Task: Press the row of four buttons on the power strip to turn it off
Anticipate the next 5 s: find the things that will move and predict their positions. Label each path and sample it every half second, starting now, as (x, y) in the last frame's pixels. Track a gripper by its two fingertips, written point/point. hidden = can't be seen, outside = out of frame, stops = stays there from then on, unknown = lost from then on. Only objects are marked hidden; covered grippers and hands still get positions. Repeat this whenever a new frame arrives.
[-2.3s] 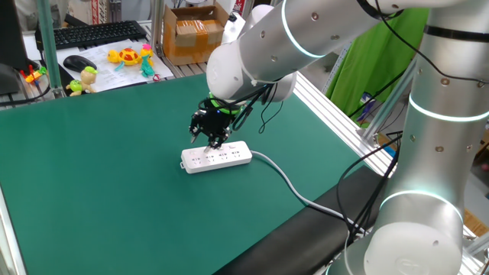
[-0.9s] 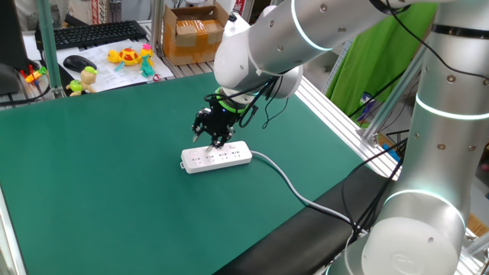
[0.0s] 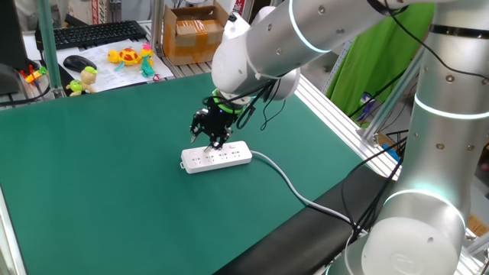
gripper: (194, 142)/(204, 150) (192, 142)/(203, 150) (190, 142)/(201, 150) (187, 144)/(197, 152) (185, 144)/(195, 153) (184, 144)/(194, 153) stops

